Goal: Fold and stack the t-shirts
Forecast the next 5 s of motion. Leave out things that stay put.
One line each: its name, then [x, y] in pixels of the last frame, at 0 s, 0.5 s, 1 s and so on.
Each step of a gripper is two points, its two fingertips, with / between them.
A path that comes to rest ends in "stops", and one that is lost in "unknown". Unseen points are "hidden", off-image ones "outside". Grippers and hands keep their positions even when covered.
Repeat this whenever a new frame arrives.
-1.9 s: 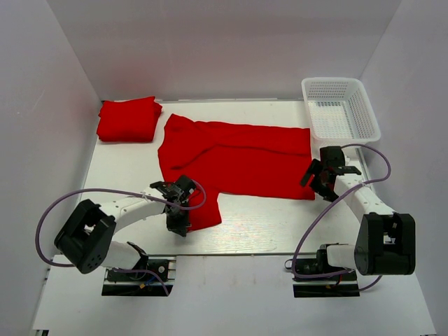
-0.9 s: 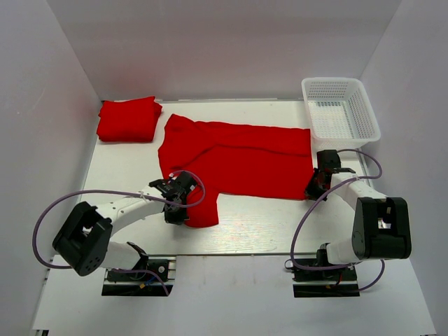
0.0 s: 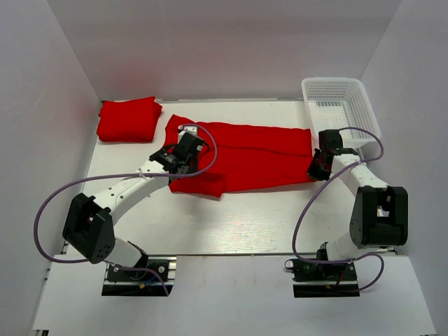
red t-shirt: [234, 157] [238, 150] [239, 148] [237, 147] [234, 145] [234, 146] [234, 146] [234, 146] [234, 148] [230, 156] [227, 164]
robot's left gripper: [190, 170]/[190, 170] [183, 137]/[183, 137] [181, 121]/[181, 121] [190, 116]/[190, 116] [193, 107]/[193, 107] [183, 109]/[201, 119] [176, 109]/[195, 117] [180, 128]/[198, 131] [184, 140]/[202, 141] [197, 119]/[213, 119] [210, 111]/[224, 111]
robot's right gripper: [312, 178]/[312, 178] [312, 168]/[312, 168] [313, 162]/[313, 162] [313, 157]/[313, 157] [314, 158]/[314, 158] [309, 155]/[317, 158] [301, 146]/[321, 152] [279, 150]/[299, 153] [278, 159]/[297, 163] [266, 180]/[285, 181] [209, 218]/[220, 208]

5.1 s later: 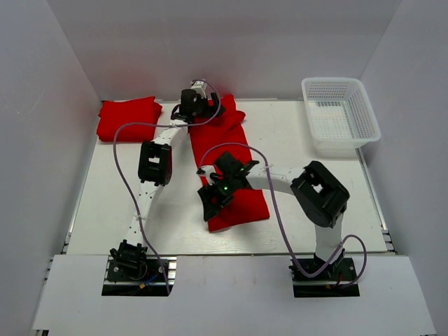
red t-shirt: [226, 165] [221, 167] [220, 167] [220, 167] [220, 167] [220, 167] [220, 167] [220, 167] [220, 167] [220, 171] [220, 173]
robot's left gripper: [211, 111]/[225, 110] [215, 107]/[228, 107] [204, 65]/[222, 66] [171, 122]/[193, 123] [177, 213]/[194, 210] [186, 231]/[201, 231] [188, 225]/[209, 227] [190, 228]/[206, 230] [202, 229]/[202, 229] [203, 237]/[203, 237] [202, 240]/[202, 240]
robot's right gripper: [204, 220]/[215, 210] [196, 228]/[204, 215] [198, 201]/[213, 187] [239, 204]/[258, 194] [239, 210]/[259, 202] [245, 218]/[265, 212] [247, 219]/[267, 214] [249, 220]/[269, 215] [250, 219]/[268, 215] [252, 224]/[265, 220] [254, 228]/[262, 225]

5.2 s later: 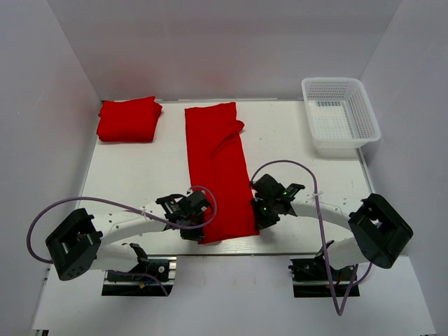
red t-shirt: [220, 174] [221, 173] [220, 165] [220, 157] [219, 154] [219, 152] stops
robot's left gripper: [202, 240]/[202, 240] [202, 233]/[202, 233] [202, 207]/[202, 207] [196, 183]/[196, 183] [195, 162]/[195, 162] [193, 157]/[193, 157] [195, 152]/[195, 152] [179, 150]/[199, 151] [178, 175]/[198, 176] [183, 183]/[199, 185] [186, 185]/[200, 187]
robot's right gripper: [255, 229]/[256, 229] [257, 232]/[257, 232] [249, 202]/[249, 202] [247, 178]/[247, 178] [245, 164]/[245, 164] [242, 156]/[242, 156] [241, 150]/[243, 150] [235, 148]/[252, 146] [246, 171]/[264, 170] [240, 177]/[256, 176] [240, 184]/[255, 183]

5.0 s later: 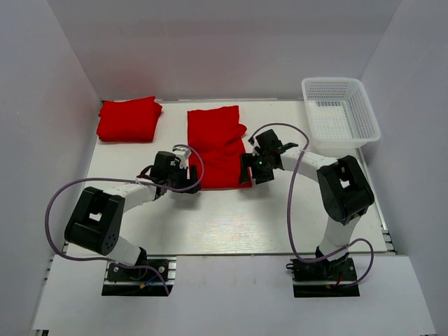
red t-shirt: [218, 149] [218, 149] [217, 162] [216, 158] [216, 155] [215, 153] [215, 151] stops
robot's left gripper: [186, 185]/[200, 187] [196, 187]/[196, 187] [191, 198]/[191, 198] [188, 176]/[188, 176] [181, 151]/[181, 151] [182, 138]/[182, 138] [184, 135]/[184, 135] [174, 134]/[193, 131] [173, 140]/[192, 138] [180, 152]/[198, 149] [184, 152]/[199, 149]
robot's right gripper: [240, 183]/[255, 182] [246, 185]/[246, 185] [256, 196]/[256, 196] [253, 170]/[253, 170] [241, 140]/[241, 140] [242, 134]/[242, 134] [239, 130]/[239, 130] [229, 124]/[245, 124] [237, 129]/[254, 129] [243, 139]/[261, 138] [245, 140]/[263, 139]

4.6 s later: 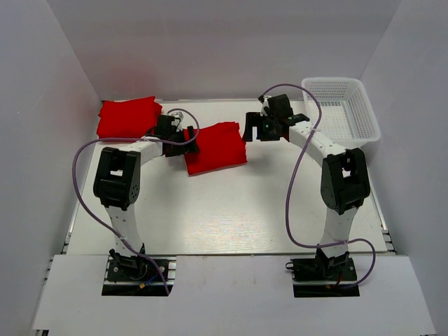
red t-shirt: [214, 148] [214, 148] [215, 147] [206, 140] [183, 118] [164, 109] [151, 107] [141, 103] [136, 107] [132, 111] [129, 114]
robot's left gripper: [181, 153]/[198, 150] [186, 152]/[199, 150] [195, 150]/[195, 150] [190, 136]/[191, 137] [174, 105]/[175, 105] [153, 98]/[154, 99] [140, 90]/[141, 91] [129, 87]/[130, 88] [120, 101]/[121, 102] [108, 102]/[109, 102] [93, 105]/[112, 106]
robot's right gripper: [243, 139]/[261, 139] [245, 139]/[263, 138] [247, 140]/[266, 139] [255, 147]/[274, 146] [264, 149]/[285, 149] [267, 150]/[288, 151] [264, 147]/[285, 148] [264, 147]/[284, 147] [264, 140]/[285, 140] [266, 135]/[288, 136] [265, 133]/[286, 134]

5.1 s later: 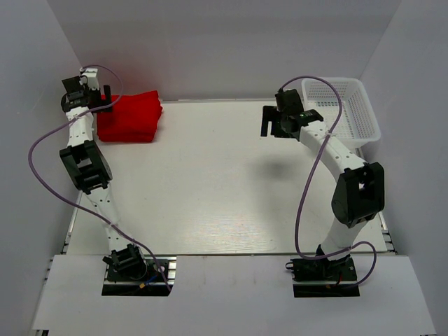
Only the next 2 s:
robot's left gripper: [91, 105]/[111, 106] [93, 107]/[112, 105] [108, 121]/[128, 118] [110, 123]/[132, 118] [167, 136]/[188, 136]
robot's right gripper: [265, 133]/[286, 134] [260, 133]/[281, 134] [257, 135]/[277, 135] [267, 144]/[288, 144] [271, 149]/[293, 150]

